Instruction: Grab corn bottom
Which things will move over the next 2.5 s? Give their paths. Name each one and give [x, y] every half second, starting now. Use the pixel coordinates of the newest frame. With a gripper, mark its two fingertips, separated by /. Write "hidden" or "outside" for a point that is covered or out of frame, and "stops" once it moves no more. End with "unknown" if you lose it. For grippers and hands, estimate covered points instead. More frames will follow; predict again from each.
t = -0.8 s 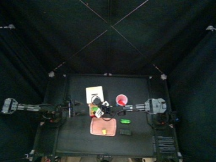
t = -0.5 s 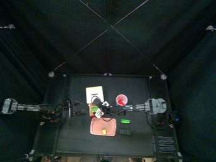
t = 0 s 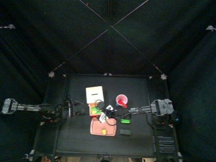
robot's right gripper: [98, 121]/[103, 115] [103, 127]/[108, 121] [102, 133]/[107, 128] stops

